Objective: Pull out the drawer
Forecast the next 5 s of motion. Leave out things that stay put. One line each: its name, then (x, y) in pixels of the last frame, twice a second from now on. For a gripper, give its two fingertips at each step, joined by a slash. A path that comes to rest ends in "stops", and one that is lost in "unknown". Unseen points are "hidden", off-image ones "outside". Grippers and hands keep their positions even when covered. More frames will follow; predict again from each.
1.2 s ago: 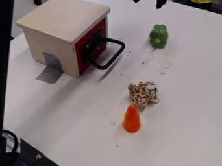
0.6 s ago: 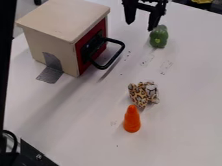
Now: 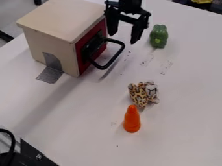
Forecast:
red-fronted wooden drawer: (73, 39) (74, 39) (75, 40) (77, 41) (79, 42) (86, 45) (94, 48) (127, 50) (178, 51) (179, 49) (179, 46)
leopard plush toy: (143, 94) (143, 94) (143, 94) (143, 94) (143, 94) (143, 94) (144, 95) (150, 99) (160, 106) stops
black robot gripper: (111, 35)/(133, 44) (101, 54)/(119, 65) (105, 60)/(119, 68) (110, 65)/(119, 71) (114, 71)/(119, 74) (122, 74)/(126, 77) (129, 77)/(134, 80) (153, 83)/(158, 87) (188, 91)/(193, 98) (173, 73)/(195, 84) (164, 49)/(194, 57)

